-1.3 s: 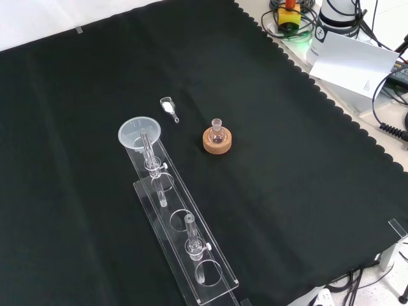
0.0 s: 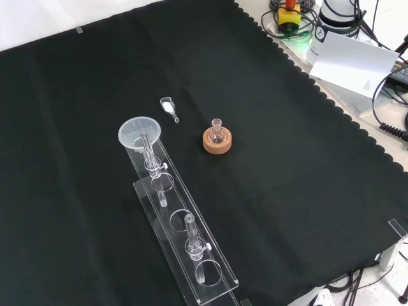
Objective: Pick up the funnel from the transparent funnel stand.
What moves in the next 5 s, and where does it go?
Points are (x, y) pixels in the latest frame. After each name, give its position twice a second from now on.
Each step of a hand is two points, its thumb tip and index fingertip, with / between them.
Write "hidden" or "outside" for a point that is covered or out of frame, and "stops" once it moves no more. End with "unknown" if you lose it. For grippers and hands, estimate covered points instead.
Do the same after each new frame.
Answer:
white robot hand: outside outside (161, 17)/(113, 8) (161, 31)/(107, 23) (154, 63)/(93, 60) (150, 92)/(86, 97) (157, 105)/(94, 115) (164, 114)/(98, 125) (167, 121)/(99, 131) (165, 125)/(96, 136) (164, 130)/(95, 141)

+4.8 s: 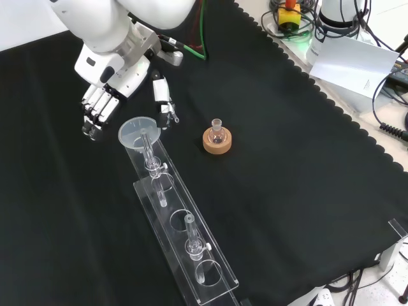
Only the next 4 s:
translucent plastic funnel: (140, 136) (140, 136) (140, 136) (140, 136) (140, 136) (140, 136) (141, 131) (142, 126) (143, 123)
white robot hand: (163, 128)/(94, 139) (166, 133)/(98, 145) (169, 138)/(102, 151) (172, 142)/(106, 156) (170, 143)/(106, 159) (168, 140)/(107, 157) (168, 135)/(108, 151) (168, 131)/(109, 144) (168, 129)/(110, 140)

